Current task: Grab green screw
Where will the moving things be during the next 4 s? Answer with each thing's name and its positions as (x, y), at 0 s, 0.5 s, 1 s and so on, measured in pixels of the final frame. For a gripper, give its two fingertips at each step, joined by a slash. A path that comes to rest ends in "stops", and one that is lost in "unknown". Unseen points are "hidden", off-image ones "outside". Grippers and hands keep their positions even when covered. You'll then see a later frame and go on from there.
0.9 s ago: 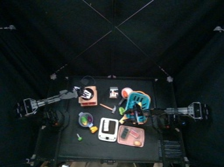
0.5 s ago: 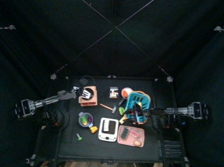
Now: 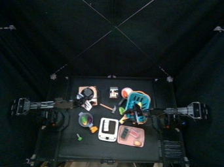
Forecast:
white slotted spatula: (84, 102) (83, 123) (82, 132) (81, 135) (79, 134) (78, 136) (77, 137) stops
left gripper: (84, 99)/(82, 101) (84, 121)/(82, 122) (83, 130)/(81, 131) (81, 133)/(79, 134) (78, 133)/(77, 135) (77, 134)/(76, 136) (76, 135)/(76, 138) (76, 134)/(76, 140) (75, 134)/(76, 142)

